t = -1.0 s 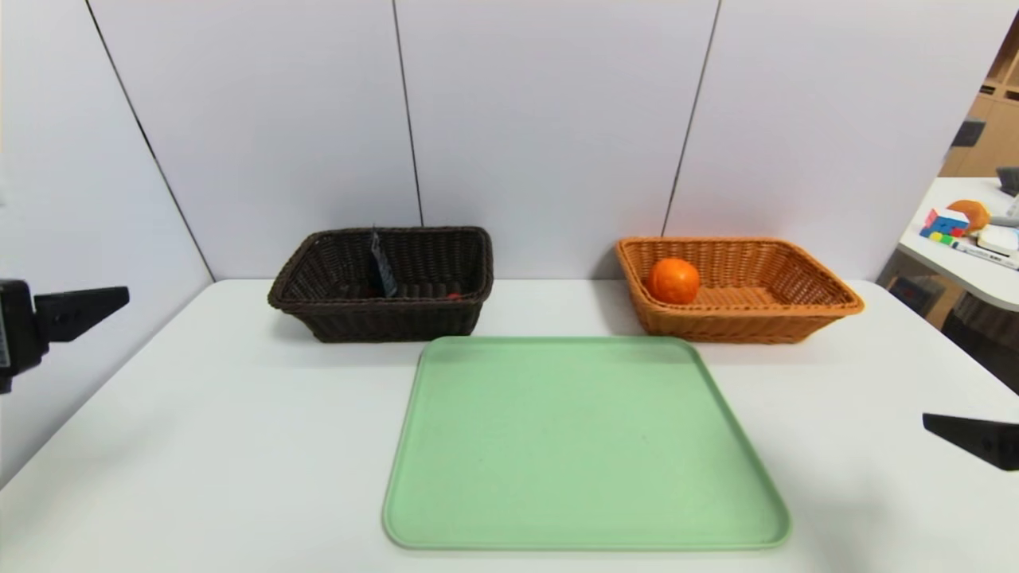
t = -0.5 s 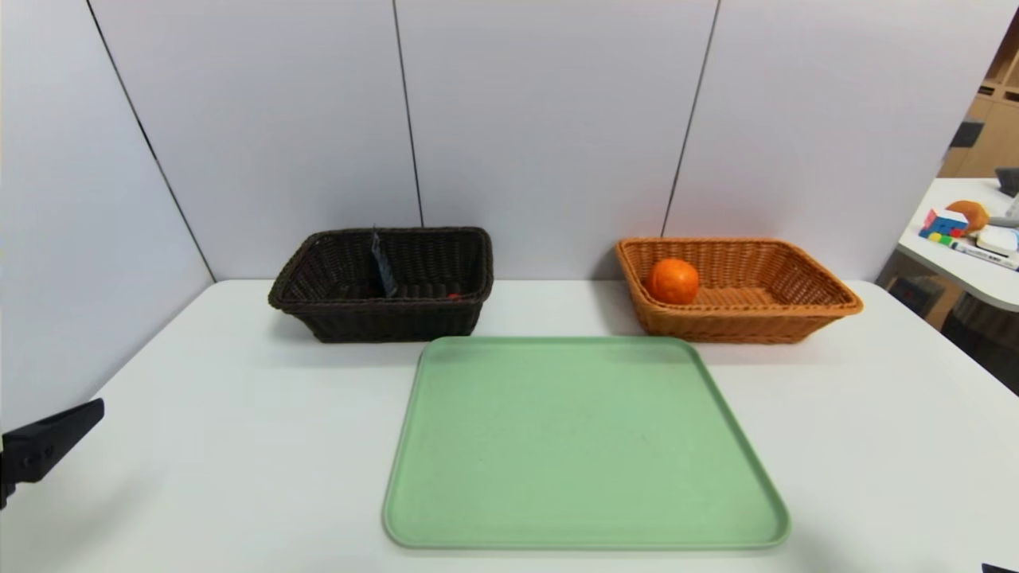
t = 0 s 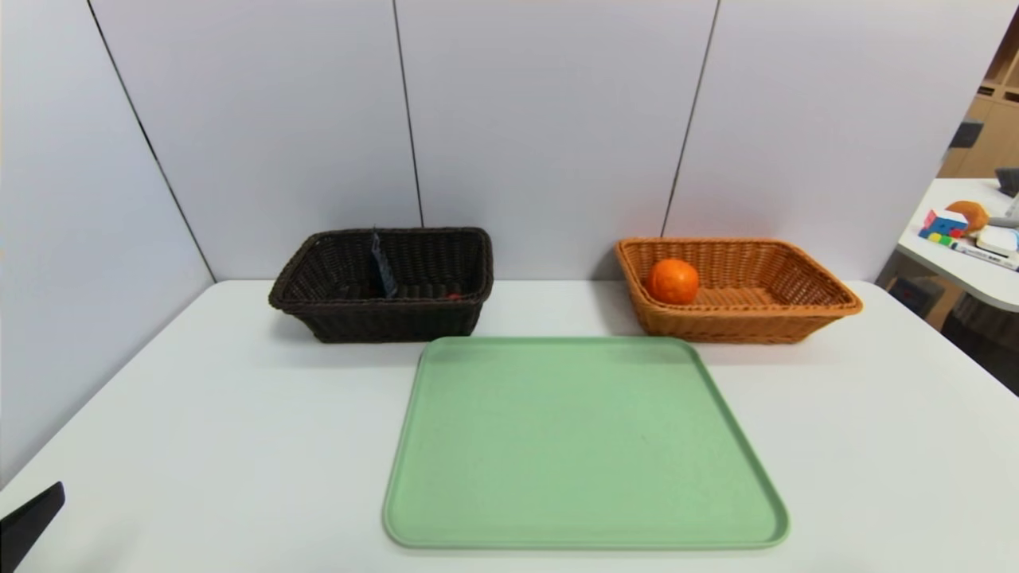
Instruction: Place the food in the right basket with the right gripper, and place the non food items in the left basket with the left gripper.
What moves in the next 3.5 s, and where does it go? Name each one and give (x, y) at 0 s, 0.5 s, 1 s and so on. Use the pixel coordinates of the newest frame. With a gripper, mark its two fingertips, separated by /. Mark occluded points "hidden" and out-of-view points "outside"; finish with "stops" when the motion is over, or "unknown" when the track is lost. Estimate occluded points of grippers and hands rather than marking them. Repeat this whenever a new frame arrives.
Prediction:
robot's left gripper: outside/(53, 484) outside/(21, 544) outside outside outside outside outside outside

